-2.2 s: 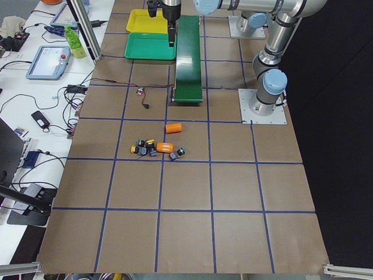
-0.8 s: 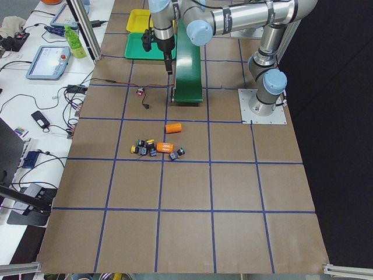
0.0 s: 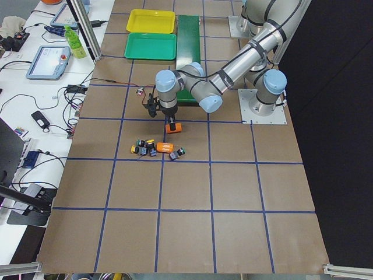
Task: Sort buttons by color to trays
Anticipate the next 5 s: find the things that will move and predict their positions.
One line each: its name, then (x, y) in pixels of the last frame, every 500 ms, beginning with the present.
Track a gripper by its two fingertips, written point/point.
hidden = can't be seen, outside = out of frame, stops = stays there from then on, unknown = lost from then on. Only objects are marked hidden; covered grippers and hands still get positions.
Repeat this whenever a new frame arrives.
plain orange cylinder: (174, 128) (174, 128) (172, 125) (168, 121) (169, 107) (176, 94) (183, 82) (187, 78) (188, 79) (188, 77) (188, 75)
robot's left gripper: (173, 129)/(171, 115) (174, 133)/(173, 119) (175, 135)/(175, 122) (170, 130)/(171, 122) (166, 106)/(171, 100) (175, 87)/(182, 83) (182, 77)/(190, 76) (183, 81)/(191, 81) (177, 80)/(191, 80) (174, 79)/(189, 78) (175, 108)/(189, 101)

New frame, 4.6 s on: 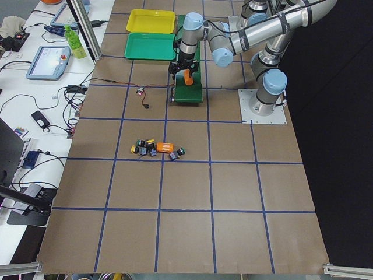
plain orange cylinder: (188, 77) (188, 75) (188, 72) (188, 70) (188, 68) (188, 66) (188, 64) (188, 62) (188, 60) hidden hidden
orange cylinder with white lettering: (165, 148) (165, 148) (165, 148) (165, 147) (165, 146) (166, 140) (170, 118) (175, 97) (184, 79) stops
robot's left gripper: (174, 83)/(189, 80) (174, 117)/(187, 108) (168, 146)/(178, 133) (168, 157)/(171, 142) (165, 152)/(166, 139) (165, 148)/(166, 140) (170, 129)/(172, 121) (173, 94)/(177, 88) (181, 74)/(188, 71) (184, 77)/(192, 76) (180, 79)/(191, 78)
robot's right gripper: outside outside (185, 1)/outside (191, 4)/outside (193, 5)/(183, 1) (194, 4)/(182, 2) (195, 5)/(182, 4) (193, 12)/(180, 11) stops

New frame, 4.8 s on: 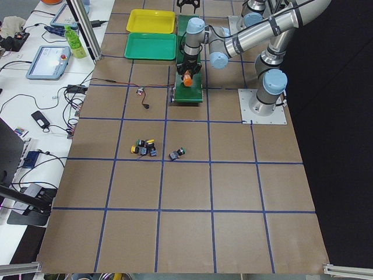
orange cylinder with white lettering: (187, 79) (186, 78) (186, 76) (186, 74) (186, 72) (186, 70) (186, 68) (186, 67) (186, 64) (186, 62) hidden
green push button: (177, 154) (177, 154) (177, 154) (177, 154) (177, 154) (177, 154) (178, 154) (178, 155) (179, 118) (180, 83) (186, 80)
robot's left gripper: (183, 80)/(191, 79) (176, 76)/(190, 75) (162, 84)/(176, 81) (165, 128)/(178, 119) (172, 154)/(180, 141) (176, 160)/(178, 145) (176, 160)/(177, 150) (171, 148)/(173, 142) (169, 109)/(171, 103) (178, 87)/(180, 82) (186, 85)/(187, 80)

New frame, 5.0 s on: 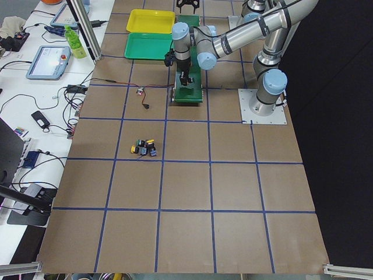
plain orange cylinder: hidden hidden hidden (188, 32) (188, 31) (188, 29) (188, 28) (188, 26) (188, 24) stops
orange cylinder with white lettering: hidden (186, 57) (186, 55) (186, 54) (186, 52) (186, 50) (186, 48) (186, 46) (186, 44) (186, 43) (186, 41)
green push button: (186, 80) (187, 80) (187, 79) (187, 77) (187, 75) (187, 73) (187, 70) (187, 68) (187, 66) (188, 64) (188, 63)
yellow push button: (152, 148) (152, 148) (152, 148) (152, 148) (152, 148) (152, 148) (152, 148) (151, 147) (150, 146) (150, 144) (154, 121)
robot's left gripper: (186, 85)/(187, 80) (174, 84)/(177, 72) (156, 118)/(160, 104) (152, 150)/(157, 134) (150, 151)/(159, 137) (151, 148)/(164, 138) (150, 148)/(160, 142) (148, 147)/(158, 142) (150, 146)/(156, 143) (149, 138)/(154, 134) (153, 109)/(157, 105)

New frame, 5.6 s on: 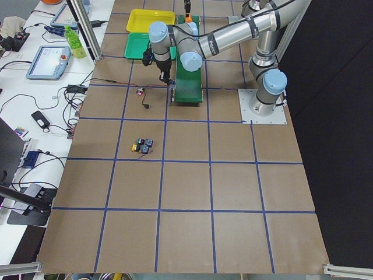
plain orange cylinder: (188, 19) (188, 18) (188, 17) (189, 15) (189, 14) (186, 13) (183, 13) (181, 12) stops
orange cylinder with white lettering: hidden hidden hidden hidden (186, 31) (186, 30) (186, 28) (187, 27) (187, 25) (187, 24) (187, 22)
green push button: hidden hidden hidden hidden (188, 52) (188, 50) (188, 48) (188, 46) (188, 44) (188, 42) (188, 41)
yellow push button: (168, 80) (180, 83) hidden hidden hidden hidden hidden (185, 71) (185, 69) (185, 67) (185, 65)
robot's left gripper: (169, 82)/(170, 77) (185, 83)/(184, 79) (184, 86)/(183, 76) (169, 101)/(169, 88) (151, 131)/(155, 117) (146, 146)/(151, 132) (149, 147)/(155, 133) (151, 146)/(155, 136) (149, 144)/(153, 135) stops

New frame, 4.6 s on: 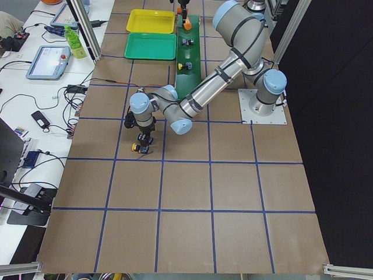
orange cylinder with white lettering: (187, 23) (187, 22) (187, 21) (187, 19) hidden hidden hidden (186, 12) (185, 9) (185, 6) (184, 5)
green push button: (188, 42) (187, 40) (187, 39) (187, 37) hidden hidden hidden hidden hidden hidden (152, 43)
yellow push button: (185, 66) (185, 64) (185, 62) (185, 60) (185, 58) (185, 56) hidden hidden hidden hidden (185, 50)
green push button: (145, 139) (145, 136) (144, 133) (143, 130) (159, 104) (175, 76) (181, 76) (186, 78) (186, 76) stops
robot's left gripper: (149, 144)/(154, 131) (149, 143)/(153, 134) (149, 142)/(152, 135) (148, 132)/(151, 126) (162, 103)/(164, 97) (179, 80)/(179, 74) (189, 77)/(189, 72) (185, 79)/(185, 69) (166, 97)/(167, 84) (146, 134)/(150, 119) (141, 145)/(145, 131)
robot's right gripper: (184, 24)/(183, 17) (182, 23)/(180, 16) (182, 25)/(181, 18) (184, 30)/(183, 22) (188, 36)/(186, 28) (184, 39)/(183, 31) (183, 37)/(183, 34) (175, 33)/(175, 29) (153, 37)/(153, 33) (151, 41)/(151, 32) (162, 33)/(161, 24)

